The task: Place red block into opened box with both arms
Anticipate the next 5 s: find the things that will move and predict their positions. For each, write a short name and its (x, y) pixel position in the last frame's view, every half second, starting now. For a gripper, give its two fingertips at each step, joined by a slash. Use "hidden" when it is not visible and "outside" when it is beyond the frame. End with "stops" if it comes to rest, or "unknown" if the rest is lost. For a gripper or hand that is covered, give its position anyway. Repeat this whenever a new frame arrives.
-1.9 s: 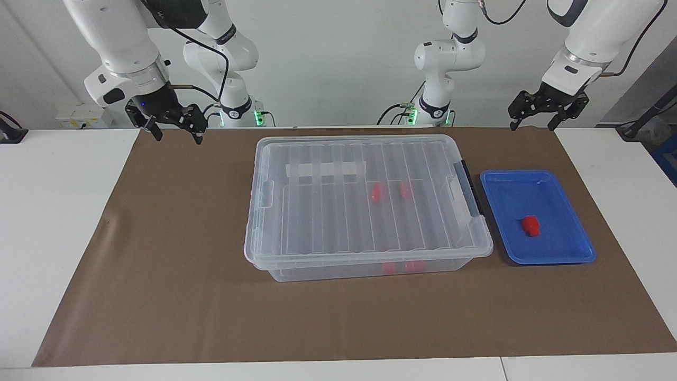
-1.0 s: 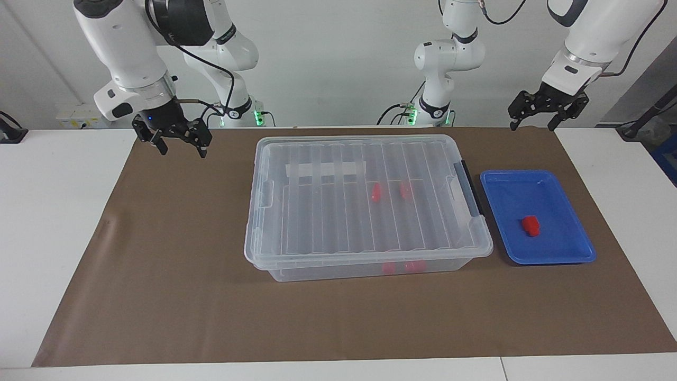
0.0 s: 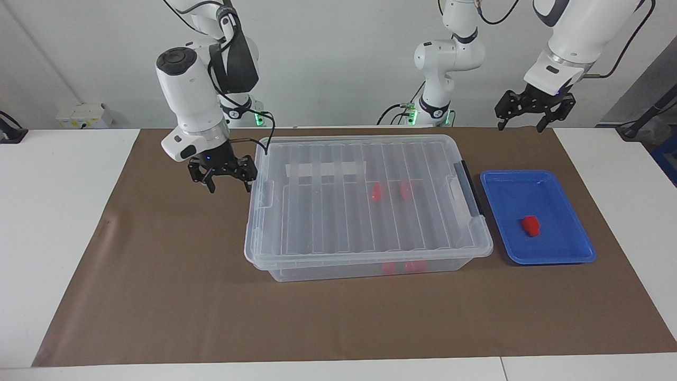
clear plastic box lid: (363, 198) (363, 198) (358, 198) (336, 198) (300, 199) (280, 200) (273, 200) stops
red block: (531, 225) (531, 225) (531, 225) (531, 225) (531, 225) (531, 225) (531, 225) (532, 225) (536, 223) (527, 200) (481, 187)
robot's left gripper: (504, 127)/(540, 128) (497, 127)/(533, 129) (508, 152)/(544, 153) (554, 170)/(589, 171) (543, 205)/(574, 205) (528, 219)/(556, 217) (523, 220)/(550, 218) (524, 223)/(542, 222) (527, 224)/(537, 223) (533, 192)/(544, 191) (465, 180)/(476, 176)
robot's right gripper: (214, 190)/(247, 189) (227, 200)/(260, 198) (223, 200)/(256, 199) (200, 199)/(232, 200) (163, 196)/(195, 198) (143, 194)/(175, 196) (137, 194)/(169, 196) (135, 189)/(169, 190) (167, 167)/(202, 170) (164, 148)/(201, 152) (155, 141)/(193, 145)

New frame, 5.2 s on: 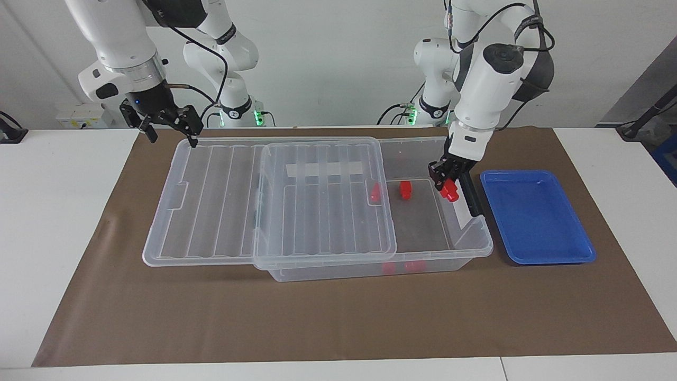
red block: (449, 190) (441, 203) (433, 210) (422, 217) (423, 223) (423, 230) stops
robot's left gripper: (440, 188)/(450, 185) (432, 202)/(441, 199) (426, 208)/(435, 205) (415, 218)/(424, 215) (417, 223)/(426, 221) (416, 229)/(425, 227) (408, 231)/(433, 224) (409, 231)/(435, 224) (415, 225)/(441, 217) (422, 214)/(449, 205) (437, 190)/(467, 181)
robot's right gripper: (156, 140)/(193, 144) (157, 140)/(194, 144) (157, 140)/(195, 144) (157, 140)/(195, 145) (157, 140)/(194, 145) (157, 140)/(194, 145) (156, 142)/(192, 147) (153, 146)/(189, 151) (148, 163)/(167, 166) (145, 182)/(145, 182) (143, 192)/(143, 192)

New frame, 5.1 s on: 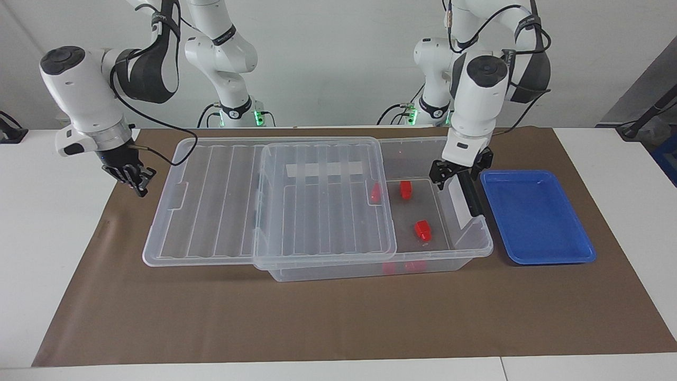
clear plastic box lid: (273, 200) (273, 200) (289, 200) (309, 199) (331, 199) (348, 198) (362, 198) stops
robot's left gripper: (443, 187)/(474, 178) (512, 166)/(545, 163) (523, 162)/(558, 162) (477, 151)/(515, 157) (492, 137)/(533, 142) (497, 134)/(538, 139) (497, 158)/(537, 163) (492, 163)/(531, 168) (490, 156)/(526, 161) stops
robot's right gripper: (143, 194)/(143, 194) (152, 200)/(152, 200) (173, 201)/(173, 201) (195, 198)/(195, 198) (215, 196)/(215, 196) (237, 193)/(237, 193) (250, 190)/(250, 190) (256, 188)/(256, 188) (256, 188)/(256, 188) (225, 182)/(246, 181) (178, 162)/(214, 166)

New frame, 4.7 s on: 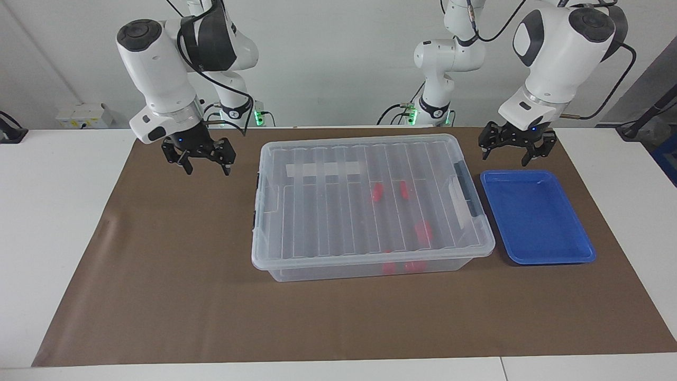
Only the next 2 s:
robot's right gripper: (193, 172)/(227, 173) (166, 147)/(203, 151) (153, 131)/(190, 137) stops

